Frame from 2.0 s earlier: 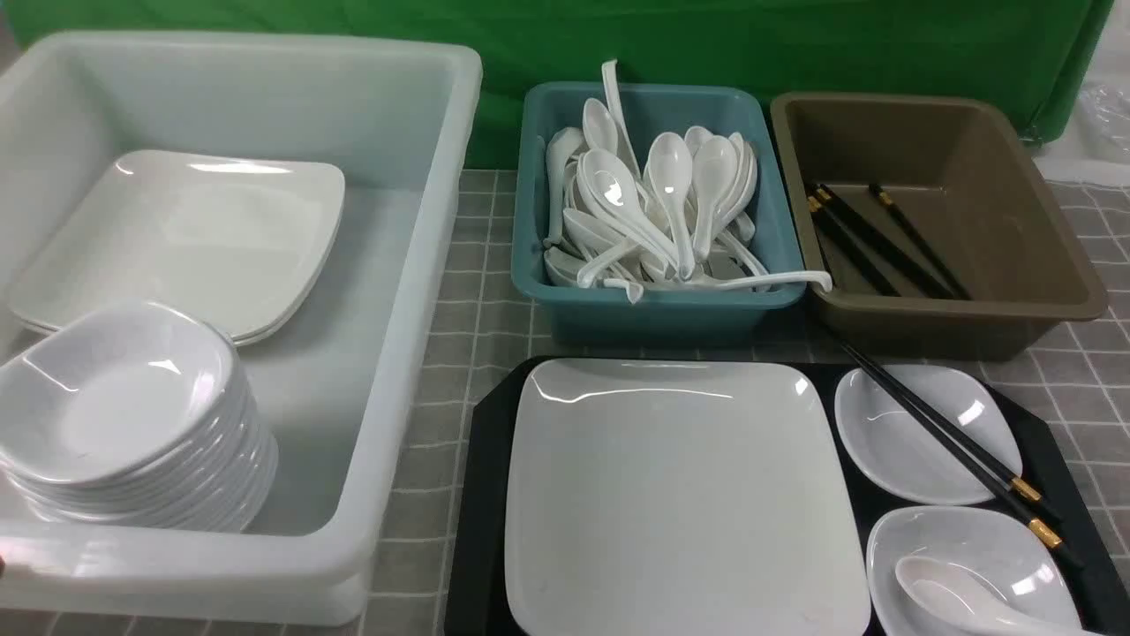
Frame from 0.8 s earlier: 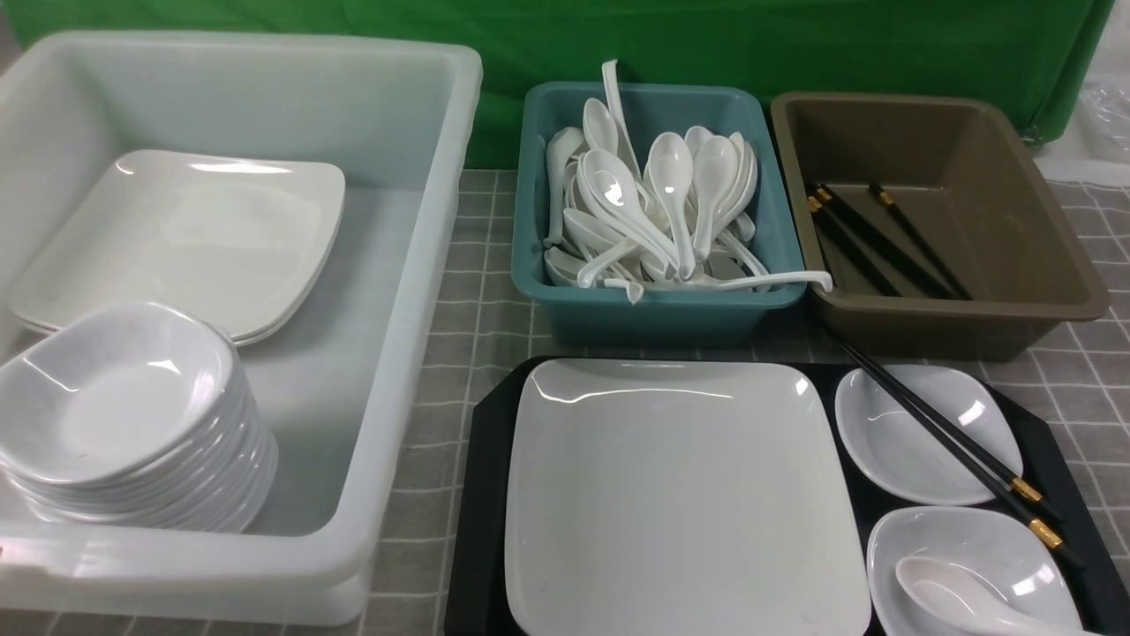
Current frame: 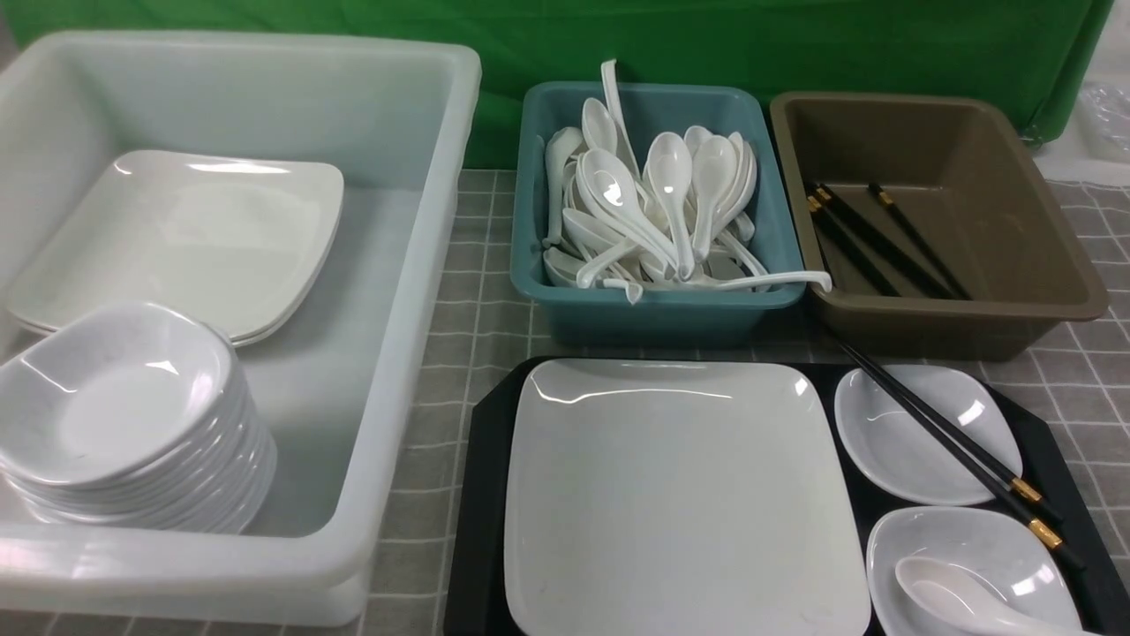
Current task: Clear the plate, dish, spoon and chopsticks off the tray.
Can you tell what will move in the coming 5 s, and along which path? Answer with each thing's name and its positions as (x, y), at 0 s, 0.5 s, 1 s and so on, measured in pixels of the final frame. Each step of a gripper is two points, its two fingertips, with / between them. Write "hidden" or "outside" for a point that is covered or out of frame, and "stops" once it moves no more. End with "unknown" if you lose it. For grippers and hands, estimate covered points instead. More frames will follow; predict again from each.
pair of black chopsticks: (953, 442) (953, 442) (953, 442) (953, 442) (953, 442) (953, 442) (955, 441) (962, 438) (946, 134) (900, 242) (903, 242)
robot's left gripper: outside (167, 325)/(170, 327) (286, 308)/(290, 309) (252, 327)/(255, 329) (342, 452)/(345, 456) (350, 470)/(353, 474) (348, 469)/(351, 474) (343, 394)/(346, 398) (309, 244)/(312, 248) (306, 238)/(309, 242) (311, 283)/(314, 286)
robot's right gripper: outside outside outside outside (998, 451)/(1047, 426) (935, 443)/(989, 420) (929, 456)/(962, 440) (954, 463)/(964, 452) (918, 114)/(935, 110) (892, 133)/(942, 128) (1011, 436)/(1056, 409)

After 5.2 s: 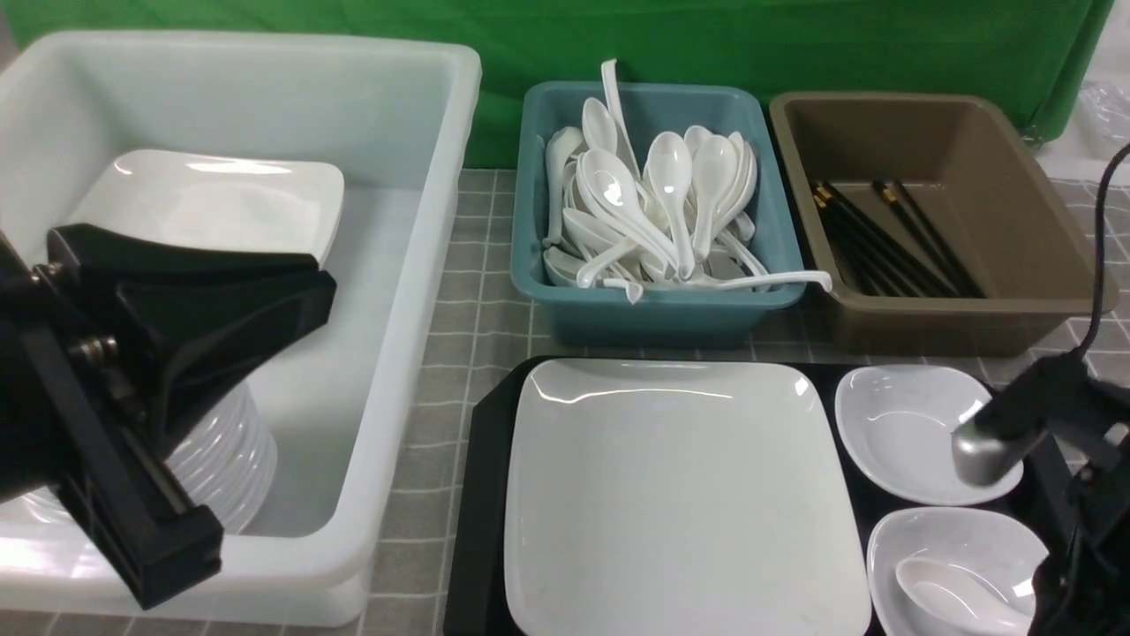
white soup spoon: (982, 602) (981, 597) (974, 546) (874, 393) (650, 173) (610, 202) (611, 203) (611, 203) hidden hidden (611, 203)
small white dish: (973, 581) (973, 581) (973, 581) (973, 581) (973, 581) (973, 581) (973, 581) (983, 574) (749, 333) hidden hidden
robot's left gripper: (312, 286)/(315, 290) (313, 289)/(316, 292) (313, 289)/(316, 292) (302, 260)/(305, 264) (301, 258)/(305, 262) (302, 267)/(306, 270) (303, 267)/(306, 271) (307, 282)/(310, 286) (134, 308)/(138, 312) outside outside
robot's right gripper: (1046, 632)/(1089, 585) outside/(1052, 595) (1012, 633)/(1028, 607) (795, 254)/(824, 239) (660, 128)/(724, 111) (869, 441)/(913, 410) outside/(958, 624) outside/(941, 633) (796, 448)/(804, 439) (108, 337)/(114, 324) (85, 456)/(113, 370)

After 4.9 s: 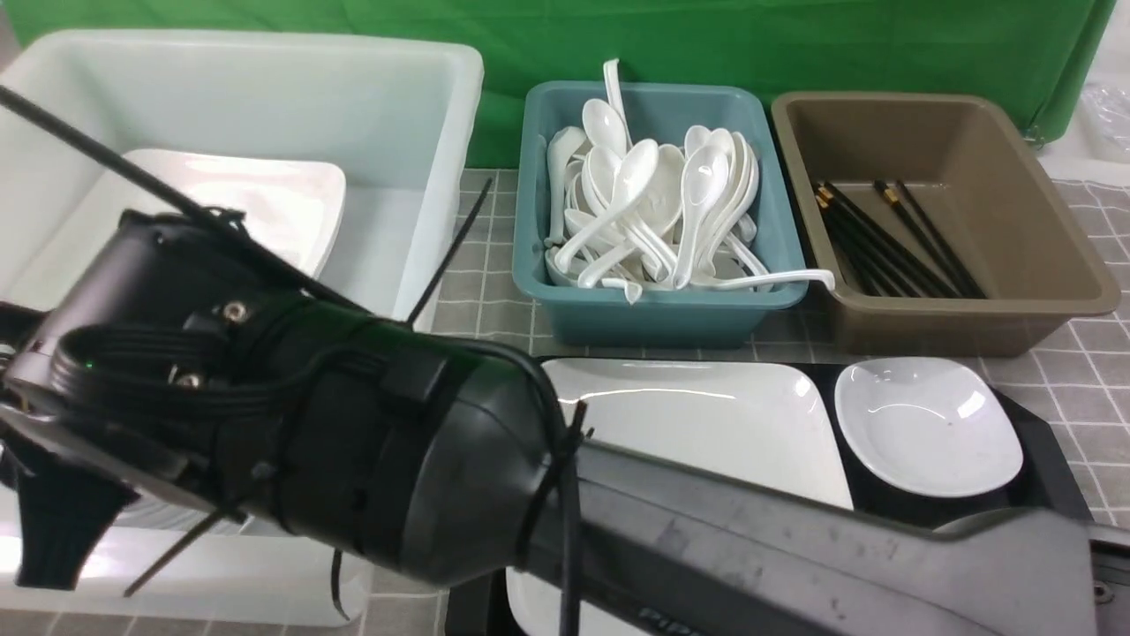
small white dish: (927, 426) (927, 426) (927, 426) (927, 426) (916, 424) (737, 412) (450, 394) (163, 376) (104, 376) stops
robot's left gripper: outside outside (34, 310)/(38, 314) (53, 292)/(58, 295) (58, 297)/(63, 301) outside outside outside (149, 478)/(152, 483) (531, 609)/(530, 615) (555, 630)/outside
robot's right gripper: (63, 446)/(84, 387) (334, 277)/(369, 202) (940, 504)/(969, 461) (887, 524)/(919, 472) (901, 495)/(908, 481) (506, 349)/(513, 336) (112, 378)/(117, 364) (237, 448)/(253, 340) (731, 375)/(745, 355) outside outside

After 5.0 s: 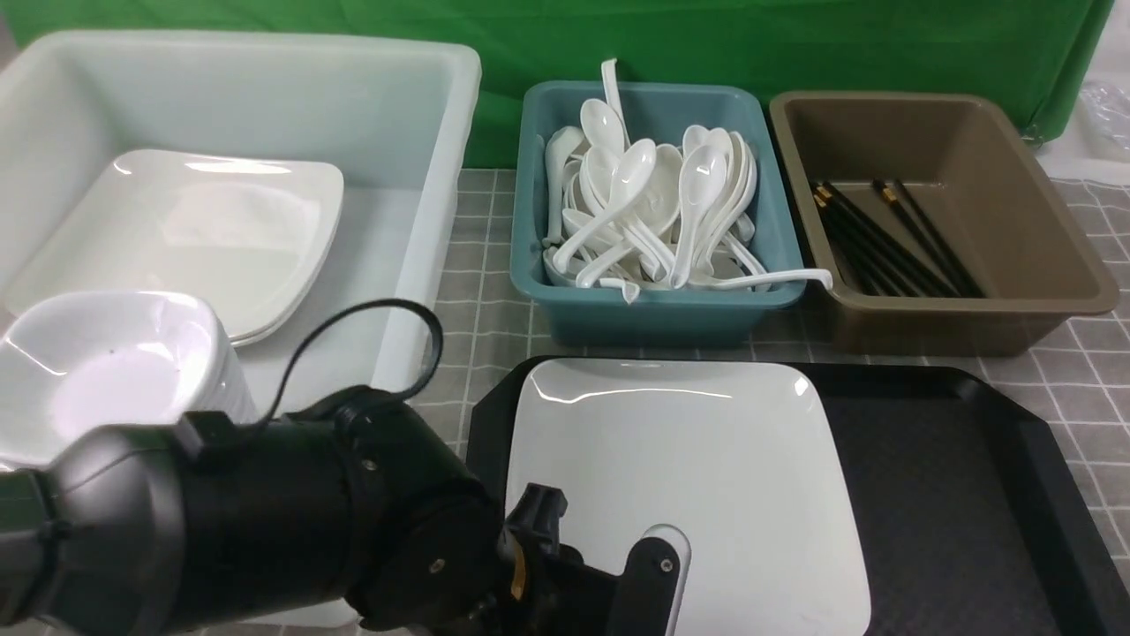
large white square plate: (683, 504) (683, 504) (691, 518) (702, 537) (692, 514) (601, 327) (456, 211) (226, 200) (172, 210) stops
robot's left gripper: (555, 630)/outside (563, 591)/outside (566, 565)/(540, 629) (579, 611)/outside outside (542, 582)/(542, 591) (338, 214)/(341, 221) (222, 224)/(224, 229) (206, 231)/(207, 235) (190, 244)/(191, 248) (200, 220)/(205, 233)
robot's right gripper: outside outside outside outside outside outside outside (1028, 524)/(1031, 518) (1030, 547)/(1034, 540) (1035, 582)/(1040, 571) (1033, 588)/(1038, 576)

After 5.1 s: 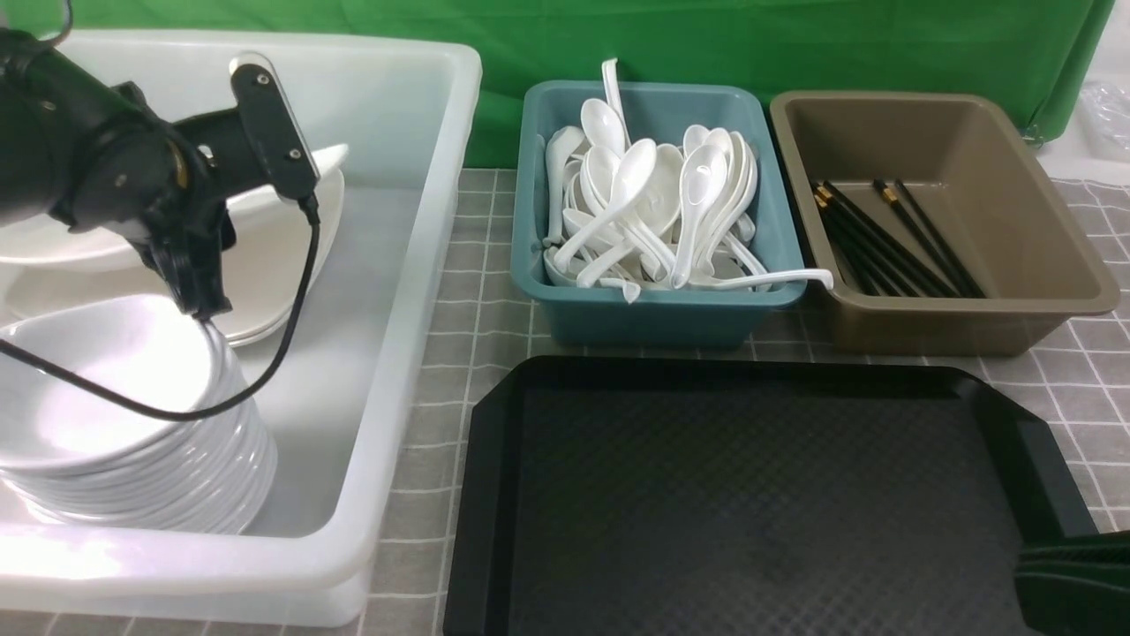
large white square plate: (166, 212) (171, 228) (175, 238) stops
robot's left gripper: (200, 213)/(209, 236) (196, 186)/(225, 245) (213, 114)/(244, 153) (143, 64)/(144, 64) (81, 387)/(81, 387) (165, 490)/(166, 490) (175, 510)/(175, 510) (175, 511)/(176, 511) (175, 511)/(176, 512) (168, 500)/(169, 501) outside
robot's right gripper: (1033, 589)/(1038, 577) (1029, 602)/(1034, 589) (1031, 608)/(1038, 592) (1056, 551)/(1059, 546) (1053, 551)/(1059, 540) (1107, 475)/(1115, 466) outside outside stops

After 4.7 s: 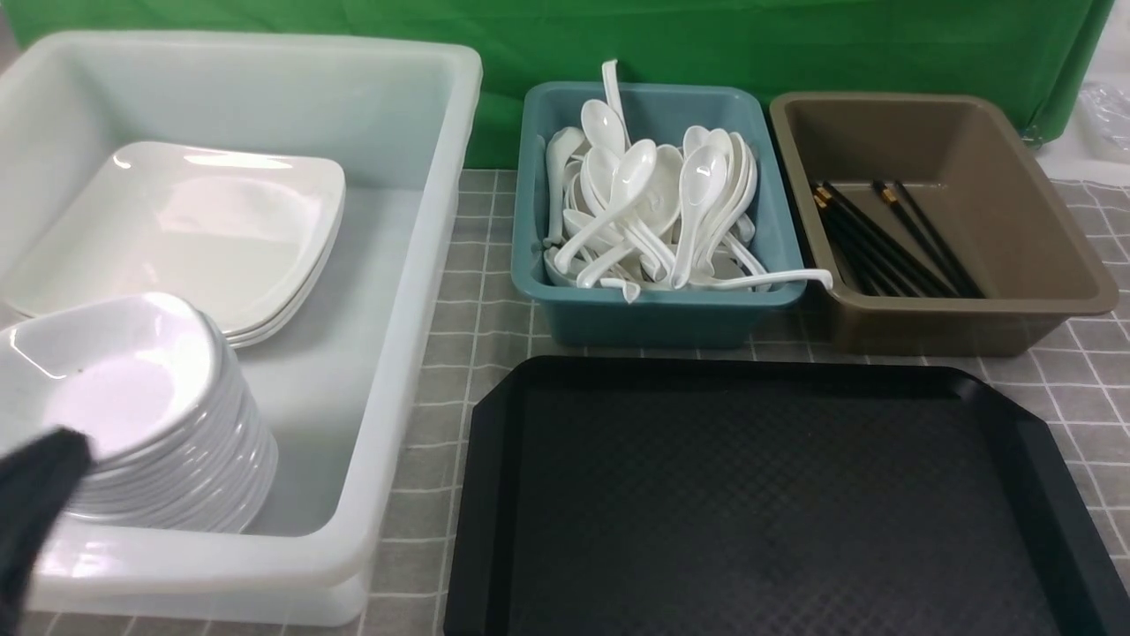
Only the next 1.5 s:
robot's left gripper: (81, 452)/(82, 452) outside stops

